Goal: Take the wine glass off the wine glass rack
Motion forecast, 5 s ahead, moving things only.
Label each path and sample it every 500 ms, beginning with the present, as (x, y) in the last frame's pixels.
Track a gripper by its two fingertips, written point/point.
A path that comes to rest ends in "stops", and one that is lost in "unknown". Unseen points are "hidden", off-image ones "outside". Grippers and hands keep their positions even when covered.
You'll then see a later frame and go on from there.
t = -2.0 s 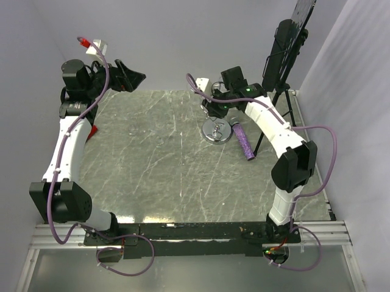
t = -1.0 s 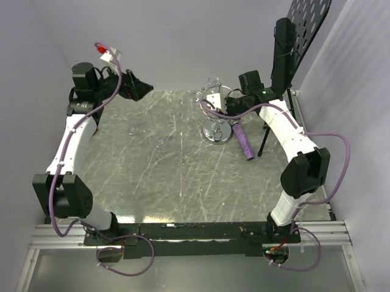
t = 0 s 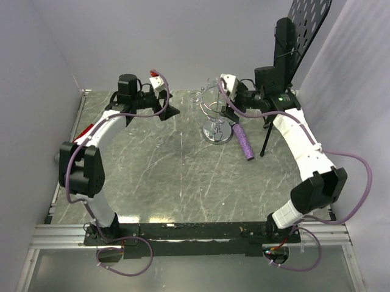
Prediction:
clear wine glass: (196, 109) (196, 109) (196, 109) (196, 109) (196, 109) (195, 109) (194, 109) (192, 108) (189, 107) (182, 103) (164, 93)
robot's left gripper: (173, 97)/(180, 111) (181, 94)/(186, 107) (188, 96)/(193, 108) (195, 99)/(198, 108) (197, 103)/(198, 107) (198, 106)/(198, 106) (195, 104)/(195, 104) (194, 102)/(194, 102) (191, 103)/(191, 103) (185, 100)/(185, 100) (173, 80)/(173, 80)
robot's right gripper: (220, 114)/(225, 95) (219, 106)/(229, 88) (219, 103)/(230, 86) (221, 103)/(232, 86) (221, 102)/(233, 86) (221, 103)/(233, 86) (221, 102)/(233, 86) (221, 102)/(233, 86) (221, 102)/(233, 85) (220, 101)/(232, 85) (218, 100)/(230, 84)

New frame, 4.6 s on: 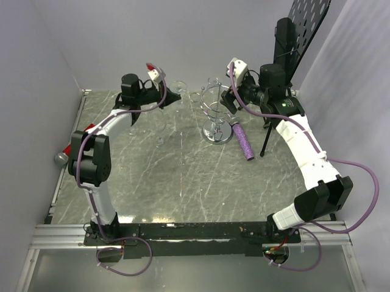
clear wine glass: (180, 102) (160, 91) (143, 95) (142, 142) (144, 161) (145, 167) (145, 167) (145, 167) (145, 166) (140, 159) (136, 146)
robot's left gripper: (181, 97)/(181, 97) (171, 76)/(171, 76) (131, 79)/(131, 79) (138, 130)/(138, 130) (140, 157)/(140, 157) (141, 160)/(141, 160) (141, 160)/(141, 160) (142, 161)/(142, 161) (142, 165)/(141, 155) (127, 158)/(125, 139) (110, 159)/(105, 140)
robot's right gripper: (220, 101)/(232, 85) (216, 101)/(228, 84) (197, 108)/(211, 86) (185, 158)/(188, 132) (181, 173)/(178, 149) (174, 184)/(166, 163) (159, 180)/(151, 159) (157, 179)/(149, 161) (156, 178)/(149, 161) (145, 169)/(139, 150) (133, 153)/(132, 134)

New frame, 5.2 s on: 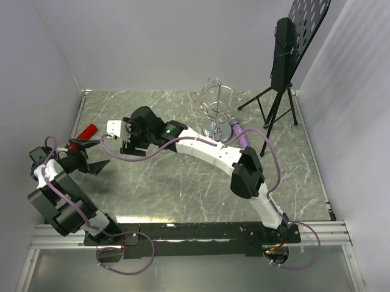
clear wine glass: (136, 141) (139, 137) (140, 135) stops
robot's left gripper: (109, 160)/(103, 141) (107, 161)/(101, 142) (107, 162)/(100, 144) (108, 163)/(101, 144) (108, 164)/(101, 145) (109, 165)/(102, 146) (109, 165)/(102, 146) (109, 165)/(102, 147) (109, 165)/(102, 147) (109, 165)/(102, 147) (98, 156)/(94, 137)
robot's right gripper: (131, 150)/(132, 132) (132, 143)/(137, 126) (133, 140)/(140, 125) (130, 140)/(137, 125) (128, 139)/(135, 124) (126, 135)/(135, 118) (126, 133)/(135, 117) (125, 133)/(135, 115) (123, 130)/(134, 112) (122, 128)/(133, 110) (129, 123)/(141, 103)

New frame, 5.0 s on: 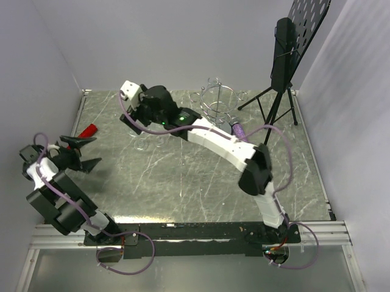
purple glitter microphone: (242, 139) (242, 139) (242, 139) (242, 139) (242, 139) (242, 139) (242, 139) (242, 139) (242, 139) (242, 139) (250, 137)
robot's left gripper: (100, 158)/(95, 138) (75, 153)/(84, 136) (73, 137)/(89, 127) (76, 132)/(91, 123) (77, 127)/(92, 117) (84, 128)/(100, 119) (89, 130)/(104, 121) (87, 129)/(102, 120) stops
robot's right gripper: (127, 123)/(138, 104) (194, 93)/(210, 76) (198, 106)/(205, 98) (196, 102)/(201, 95) (197, 104)/(202, 98) (204, 109)/(212, 99) (208, 110)/(215, 101) (204, 100)/(211, 92) (201, 105)/(208, 98) (203, 105)/(204, 104) (208, 108)/(208, 107)

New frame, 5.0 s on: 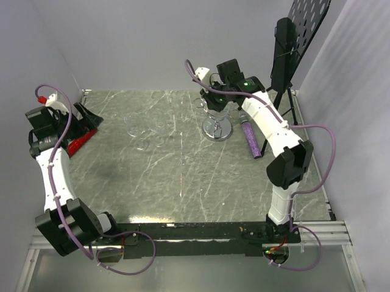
clear wine glass: (208, 96) (195, 106) (192, 111) (192, 112) (192, 114) (193, 115) (195, 118) (198, 120) (201, 120) stops
chrome wine glass rack: (218, 109) (211, 116) (211, 120) (211, 121) (212, 121) (213, 120) (215, 117) (216, 114) stops
robot's left gripper: (86, 127)/(102, 118) (91, 123)/(107, 116) (93, 123)/(108, 116) (102, 114)/(119, 112) (113, 108)/(128, 108) (115, 105)/(129, 106) (134, 105)/(147, 113) (164, 113)/(173, 129) (171, 115)/(179, 132) (179, 112)/(187, 131) (186, 109)/(193, 127)
robot's right gripper: (208, 108)/(209, 107) (208, 119)/(208, 119) (213, 124)/(213, 121) (220, 130)/(222, 118) (229, 122)/(233, 112) (235, 117)/(240, 109) (241, 109)/(247, 100) (243, 101)/(249, 92) (242, 95)/(249, 85) (242, 96)/(251, 84) (239, 94)/(250, 81)

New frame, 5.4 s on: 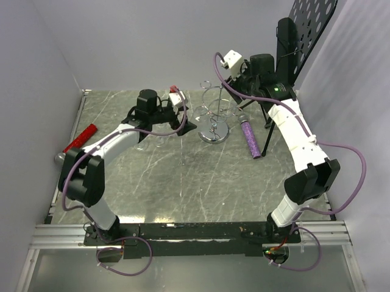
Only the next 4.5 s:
clear wine glass: (202, 120) (202, 120) (202, 120) (202, 120) (202, 121) (200, 121) (196, 122) (191, 121) (185, 112) (183, 103)
robot's left gripper: (189, 110)/(197, 126) (193, 108)/(201, 123) (199, 109)/(206, 124) (201, 112)/(207, 125) (202, 113)/(207, 125) (200, 114)/(204, 126) (197, 114)/(202, 126) (192, 117)/(198, 129) (183, 108)/(190, 117) (185, 99)/(187, 103)
robot's right gripper: (232, 93)/(243, 81) (231, 94)/(243, 81) (231, 94)/(242, 82) (231, 96)/(242, 83) (232, 97)/(243, 84) (232, 96)/(244, 84) (232, 97)/(243, 84) (231, 96)/(243, 83) (229, 100)/(240, 88) (207, 119)/(217, 104)

